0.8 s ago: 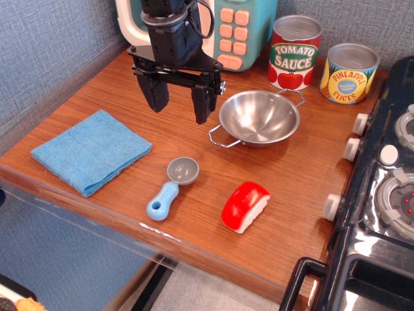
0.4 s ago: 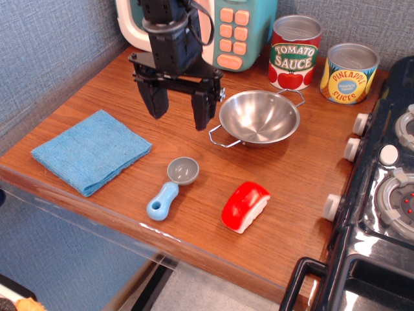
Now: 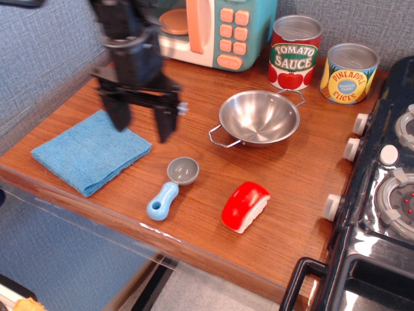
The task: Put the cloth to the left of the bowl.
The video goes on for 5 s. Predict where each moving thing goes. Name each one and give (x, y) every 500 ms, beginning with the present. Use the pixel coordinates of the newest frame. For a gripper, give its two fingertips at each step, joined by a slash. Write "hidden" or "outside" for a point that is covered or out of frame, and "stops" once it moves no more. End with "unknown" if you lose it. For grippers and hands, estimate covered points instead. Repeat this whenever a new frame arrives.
blue folded cloth: (92, 152) (92, 152) (91, 150) (91, 148) (90, 146) (101, 117) (121, 90) (143, 82) (169, 84) (184, 87) (183, 88)
black robot gripper: (122, 130)/(164, 141) (74, 126)/(108, 145) (71, 133)/(105, 151) (69, 140)/(101, 157) (67, 147)/(98, 163) (78, 119)/(111, 129) (101, 91)/(133, 99) (124, 83)/(155, 91) (149, 75)/(183, 81) (147, 61)/(185, 67) (129, 54)/(170, 62)

